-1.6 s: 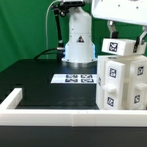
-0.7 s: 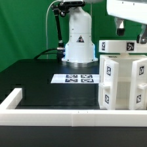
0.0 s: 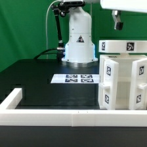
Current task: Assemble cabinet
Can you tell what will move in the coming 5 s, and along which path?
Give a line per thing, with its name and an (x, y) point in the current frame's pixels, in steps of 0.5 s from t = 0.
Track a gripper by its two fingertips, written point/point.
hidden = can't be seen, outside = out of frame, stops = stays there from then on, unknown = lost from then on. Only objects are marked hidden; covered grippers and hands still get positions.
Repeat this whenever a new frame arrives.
white cabinet top block: (125, 46) (125, 46) (125, 46) (125, 46) (125, 46) (125, 46) (124, 46) (122, 46) (121, 47) stops
white cabinet body with doors: (124, 82) (124, 82) (124, 82) (124, 82) (124, 82) (124, 82) (123, 82) (121, 82) (119, 82) stops
gripper: (120, 30)/outside (120, 30)/outside (126, 33)/outside (136, 34)/(137, 31) (141, 34)/(127, 29) (129, 41)/(117, 35) (126, 47)/(115, 40) (123, 50)/(115, 44) (117, 49)/(112, 43) (112, 49)/(117, 44) (107, 49)/(122, 46)

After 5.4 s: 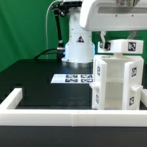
white cabinet top block: (120, 47) (118, 46) (117, 45) (121, 46) (126, 46) (129, 46) (131, 47) stops
white cabinet body with doors: (118, 83) (115, 83) (116, 83) (118, 82) (123, 82) (126, 82) (127, 82) stops
gripper: (106, 48)/(125, 47) (106, 47)/(128, 48) (110, 46)/(131, 49) (114, 45)/(132, 50) (126, 45)/(137, 50) (134, 45)/(138, 50) (136, 40)/(143, 47) (135, 37)/outside (130, 36)/outside (133, 39)/outside (139, 41)/outside

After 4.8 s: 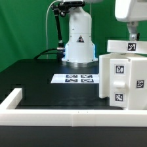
white cabinet top block: (131, 47) (131, 47) (131, 47) (131, 47) (131, 47) (131, 48) (131, 48) (132, 48) (132, 49) (134, 49) (137, 49)
white cabinet body with doors: (127, 82) (127, 82) (127, 82) (127, 82) (127, 82) (127, 82) (127, 82) (128, 82) (128, 82) (130, 82) (132, 82)
gripper: (137, 40)/outside (144, 42)/(143, 38) (144, 47)/(136, 42) (136, 50)/(130, 44) (135, 48)/(131, 45) (130, 48)/(135, 45) (125, 48)/(140, 46) (123, 47)/(143, 47) (123, 47)/(145, 48) (128, 47)/outside (134, 47)/(146, 48)

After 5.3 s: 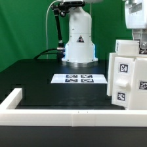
gripper: (137, 47)/(144, 48) (143, 46)/(146, 49) outside (146, 41)/outside (144, 38)/outside (141, 39)/outside (141, 39)/outside (146, 40)/outside outside (144, 49)/(138, 44) (140, 49)/(136, 45)

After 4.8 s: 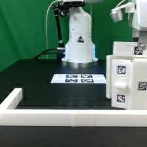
gripper: (142, 49)/(136, 45) (139, 49)/(137, 46) (134, 49)/(141, 46) (128, 49)/(144, 46) (125, 48)/outside (127, 47)/outside (130, 47)/outside (135, 47)/outside (142, 47)/(145, 50) (145, 45)/outside outside

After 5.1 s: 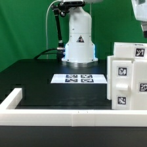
gripper: outside (144, 37)/outside (138, 39)/outside (139, 40)/outside outside/(146, 39) (143, 48)/(136, 44) (139, 49)/(135, 45) (137, 49)/(136, 45) (132, 48)/(140, 45) (127, 47)/(146, 45) (124, 47)/outside

